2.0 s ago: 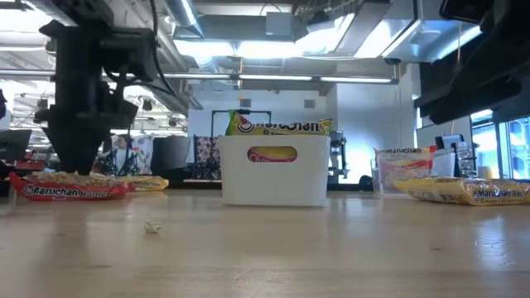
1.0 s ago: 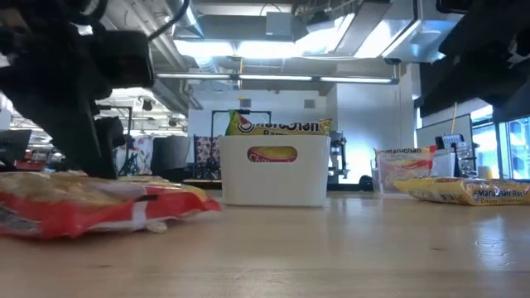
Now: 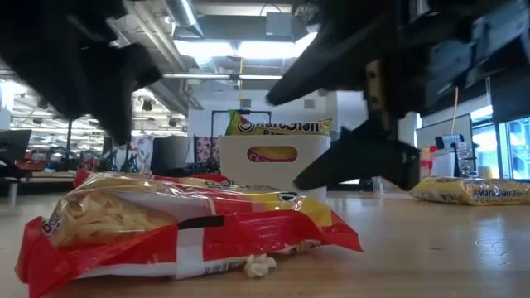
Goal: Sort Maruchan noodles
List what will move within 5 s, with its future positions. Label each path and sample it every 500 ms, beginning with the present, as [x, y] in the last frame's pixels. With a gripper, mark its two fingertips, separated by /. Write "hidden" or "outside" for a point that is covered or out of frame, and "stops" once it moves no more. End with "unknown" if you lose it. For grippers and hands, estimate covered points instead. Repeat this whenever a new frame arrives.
red ramen packet: [186, 228] [248, 170] [258, 175] [298, 158] [370, 79] [399, 80] [403, 115] [415, 148] [419, 163] [417, 166] [413, 168]
small noodle crumb: [260, 265] [306, 273] stops
clear plastic bin: [402, 175] [402, 175] [402, 175] [402, 175] [402, 175] [402, 175] [402, 175] [414, 175] [419, 175] stops
robot's left gripper: [128, 144]/[83, 122] [121, 221]/[71, 227] [172, 202]/[146, 201] [153, 164]/[122, 154] [72, 131]/outside [89, 157]/[14, 129] [167, 158]/[139, 140] [169, 160]/[143, 142] [175, 159]/[150, 141] [177, 158]/[153, 138] [174, 157]/[149, 136]
robot's right gripper: [265, 107]/[293, 179] [214, 153]/[260, 229] [200, 132]/[243, 211] [213, 140]/[225, 165] [325, 53]/[326, 71] [377, 79]/[378, 81] [392, 119]/[393, 117] [403, 153]/[403, 152] [406, 173]/[405, 172] [407, 167]/[404, 163] [407, 158]/[404, 152]

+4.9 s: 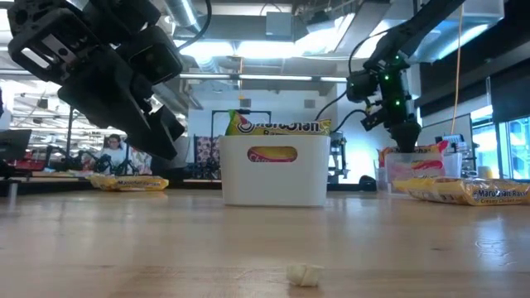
red ramen packet: hidden hidden hidden hidden hidden hidden [157, 188] [95, 198] [85, 205] [173, 216] [205, 217]
robot's left gripper: [174, 157]/[149, 136] [188, 152]/[168, 134] [208, 129]/[213, 127] [233, 160]/[241, 157] [224, 187]/[232, 186] [162, 179]/[167, 182] [121, 188]/[113, 188] [74, 158]/[41, 148] [88, 186]/[89, 179] [197, 194]/[154, 201] [161, 153]/[121, 138]
robot's right gripper: [407, 159]/[404, 153] [382, 124]/[384, 120] [359, 122]/[361, 122] [357, 135]/[359, 137] [356, 134]/[359, 138] [354, 132]/[357, 136] [351, 126]/[354, 134] [361, 88]/[358, 113] [356, 98]/[349, 127] [370, 97]/[356, 129] [329, 76]/[331, 121]

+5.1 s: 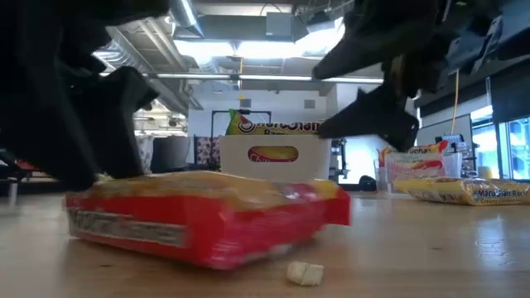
red ramen packet: [207, 217] [253, 207] [237, 214] [237, 216] [225, 222] [225, 222] [286, 189] [286, 174] [306, 116] [374, 35] [402, 80]
small noodle crumb: [305, 275] [325, 277] stops
robot's left gripper: [144, 188]/[100, 188] [178, 202]/[152, 213] [193, 193]/[171, 203] [194, 192]/[172, 202] [94, 177]/[19, 134] [65, 279]/outside [196, 233]/[190, 234] [201, 230]/[194, 232] [148, 162]/[115, 154] [138, 169]/[102, 164] [173, 166]/[147, 158]
robot's right gripper: [313, 80]/[319, 131] [261, 159]/[290, 224] [240, 156]/[274, 229] [243, 151]/[277, 231] [235, 157]/[269, 228] [240, 156]/[274, 231] [233, 128]/[262, 215] [231, 151]/[246, 195] [285, 114]/[286, 139] [361, 42]/[358, 54] [399, 92]/[399, 91]

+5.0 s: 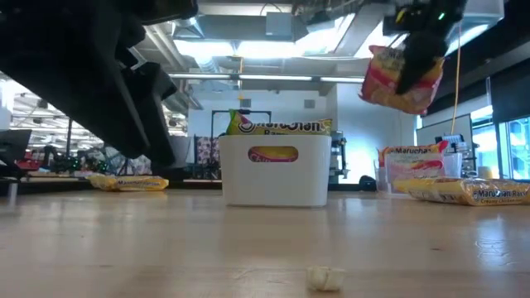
red ramen packet: [402, 80] [407, 134] [418, 159] [422, 167] stops
robot's left gripper: [173, 166]/[147, 158] [182, 161]/[159, 149] [182, 160]/[156, 149] [170, 160]/[131, 141] [176, 154]/[137, 134] [180, 152]/[143, 130] [187, 151]/[156, 130] [202, 143]/[181, 125] [202, 139]/[180, 121] [201, 139]/[180, 121] [210, 136]/[195, 122]
robot's right gripper: [399, 92]/[399, 91] [408, 140]/[409, 138] [423, 172]/[424, 170] [421, 170]/[422, 163] [424, 160]/[428, 153] [413, 153]/[420, 146] [407, 118]/[414, 123] [442, 66]/[439, 87] outside outside outside

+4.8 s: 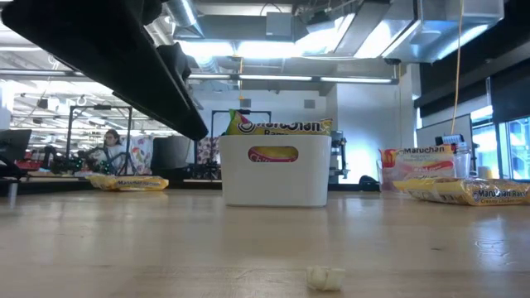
red ramen packet: hidden hidden hidden hidden [486, 213] [406, 211] [376, 211] [380, 212] [379, 216] [368, 219] [363, 219]
robot's left gripper: [207, 137]/[189, 121] [217, 133]/[206, 121] [219, 133]/[210, 121] [215, 133]/[204, 119] [227, 118]/[219, 96] [279, 101]/[283, 68] [314, 175]/[332, 164] [311, 206]/[330, 206] [301, 207]/[318, 212] [300, 199]/[313, 202] [237, 209]/[238, 193]
robot's right gripper: outside outside outside outside [458, 190]/[458, 190] [403, 89]/[403, 89] [380, 165]/[384, 181] [367, 180]/[376, 218] [371, 184]/[379, 235] [348, 153]/[356, 213] [360, 171]/[367, 224]

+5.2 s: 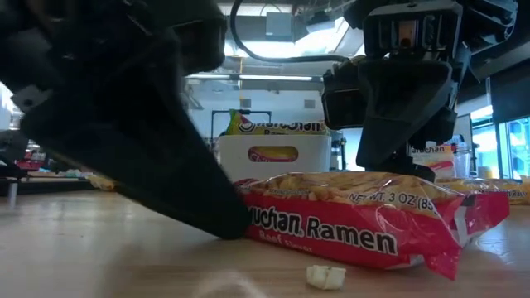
red ramen packet: [363, 219] [372, 187] [380, 155] [392, 117] [407, 78] [413, 97] [423, 133] [427, 154] [430, 163] stops
robot's left gripper: [243, 236]/[253, 231] [271, 235]/[288, 238] [275, 222]/[291, 225] [182, 255]/[152, 270] [188, 256]/[163, 266] [194, 254]/[173, 263] [198, 252]/[178, 260] [201, 251]/[181, 259] [200, 252]/[180, 259] [215, 239]/[199, 243] [217, 237]/[201, 240]
robot's right gripper: [356, 173]/[364, 224] [322, 117]/[325, 184] [329, 153]/[332, 187] [368, 101]/[366, 120] [394, 80]/[394, 86] [400, 93]/[401, 92] [419, 142]/[418, 141] [427, 166]/[425, 165] [437, 153]/[434, 150] [445, 117]/[453, 118] [451, 171]/[452, 171]

